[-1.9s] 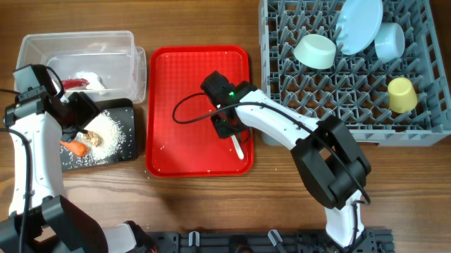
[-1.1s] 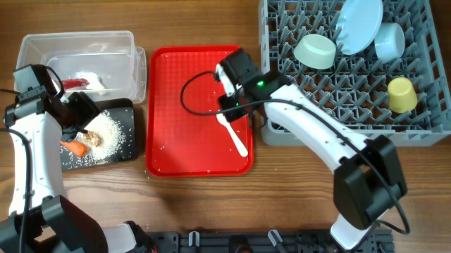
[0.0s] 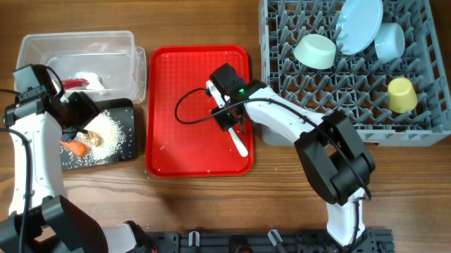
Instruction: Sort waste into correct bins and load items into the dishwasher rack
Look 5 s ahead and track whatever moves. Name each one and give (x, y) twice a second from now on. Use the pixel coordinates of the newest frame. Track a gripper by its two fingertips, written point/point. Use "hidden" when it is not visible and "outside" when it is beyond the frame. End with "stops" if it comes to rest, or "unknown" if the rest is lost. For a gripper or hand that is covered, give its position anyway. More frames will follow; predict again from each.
white plastic spoon: (232, 132) (236, 129) (240, 128) (255, 110) (280, 83) (278, 93) (273, 93) stops
robot's left gripper: (79, 126)/(97, 109) (79, 126)/(97, 109) (79, 126)/(97, 109) (79, 126)/(97, 109) (79, 126)/(97, 109) (79, 126)/(97, 109) (107, 94)/(137, 79) (120, 128)/(153, 116) (112, 132)/(148, 124) (101, 135)/(140, 127) (101, 135)/(140, 127)
robot's right gripper: (219, 122)/(229, 115) (226, 116)/(234, 111) (232, 113)/(234, 112) (236, 92)/(238, 91) (282, 53)/(284, 53) (273, 65)/(282, 63) (270, 48)/(300, 44) (307, 63)/(342, 66) (317, 82)/(355, 84) (324, 90)/(361, 97) (317, 98)/(351, 105)

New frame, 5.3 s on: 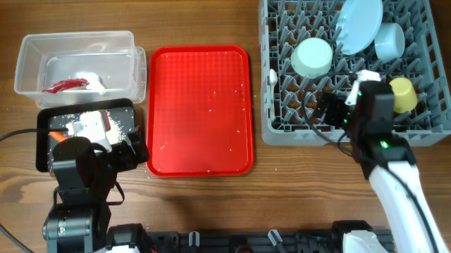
robot's right gripper: (320, 95)/(356, 101) (332, 128)/(368, 136) (333, 117)/(369, 122) (334, 118)/(370, 122) (328, 125)/(364, 128) (322, 127)/(357, 127) (322, 128)/(358, 127) (321, 128)/(357, 126) (316, 130)/(352, 126) stops

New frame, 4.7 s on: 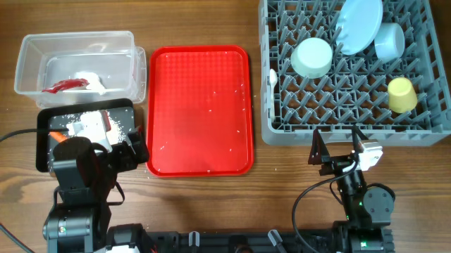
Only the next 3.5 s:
robot's left gripper: (102, 136)/(140, 128) (102, 136)/(140, 128) (93, 148)/(133, 138) (99, 143)/(135, 135) (103, 135)/(142, 132) stops

